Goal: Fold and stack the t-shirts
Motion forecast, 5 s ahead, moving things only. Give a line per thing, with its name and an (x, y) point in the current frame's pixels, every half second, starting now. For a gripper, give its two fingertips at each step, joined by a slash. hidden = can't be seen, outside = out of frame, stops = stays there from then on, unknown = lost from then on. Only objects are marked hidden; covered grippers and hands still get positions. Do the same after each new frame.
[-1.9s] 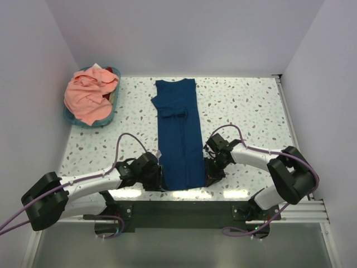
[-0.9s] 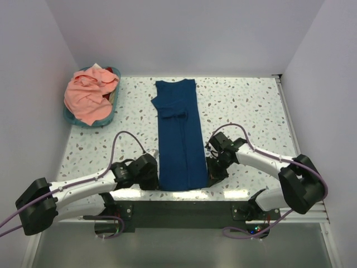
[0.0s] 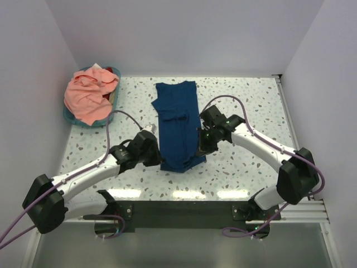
dark blue t-shirt with cartoon print: (178, 127) (179, 120) (179, 117) (178, 116) (178, 116) (178, 116) (178, 116) (178, 116) (178, 116) (178, 115) (180, 125)
robot's left gripper: (164, 160)/(164, 160) (163, 136)/(163, 136) (160, 121)/(160, 121) (156, 116)/(165, 114) (159, 121)/(169, 120) (152, 148)/(162, 146) (153, 150)/(162, 148) (154, 151)/(162, 149) (160, 148)/(163, 148) (161, 145)/(161, 145) (159, 149)/(159, 149)
robot's right gripper: (197, 155)/(197, 155) (196, 129)/(196, 129) (193, 113)/(193, 113) (191, 107)/(199, 109) (190, 113)/(201, 114) (199, 139)/(208, 140) (201, 143)/(207, 144) (201, 144)/(204, 145) (202, 145)/(202, 145) (202, 144)/(202, 144) (206, 144)/(206, 144)

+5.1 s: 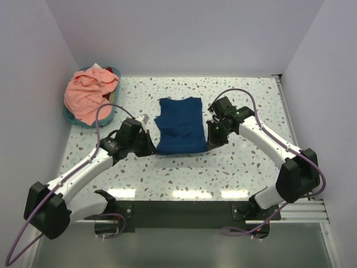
dark blue t-shirt with cartoon print: (181, 127) (183, 141) (185, 142) (185, 139) (184, 137) (183, 135) (183, 136) (183, 136) (183, 136) (183, 136) (186, 134)
robot's left gripper: (158, 152)/(158, 152) (155, 159)/(155, 159) (158, 144)/(158, 144) (156, 133)/(156, 133) (155, 126)/(155, 126) (156, 123)/(156, 123) (149, 121)/(158, 117) (156, 140)/(165, 138) (158, 149)/(165, 146) (161, 149)/(167, 146) (166, 147)/(171, 145)
robot's right gripper: (207, 148)/(207, 148) (212, 154)/(212, 154) (213, 134)/(213, 134) (209, 120)/(209, 120) (204, 112)/(204, 112) (201, 110)/(201, 110) (196, 109)/(211, 110) (198, 125)/(211, 128) (197, 132)/(209, 134) (196, 134)/(206, 137) (197, 138)/(199, 138)

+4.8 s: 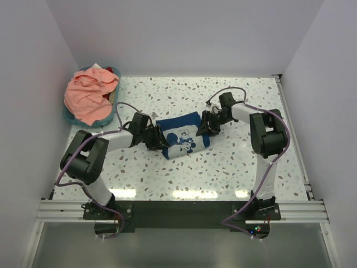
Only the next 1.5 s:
dark blue t-shirt with cartoon print: (183, 136) (192, 130) (223, 115) (250, 105)
robot's left gripper: (164, 148)/(169, 146) (165, 145)/(174, 142) (163, 139)/(174, 135) (160, 138)/(171, 135)
robot's right gripper: (196, 136)/(201, 137) (201, 137)/(201, 137) (241, 114)/(241, 114) (270, 107)/(270, 107)

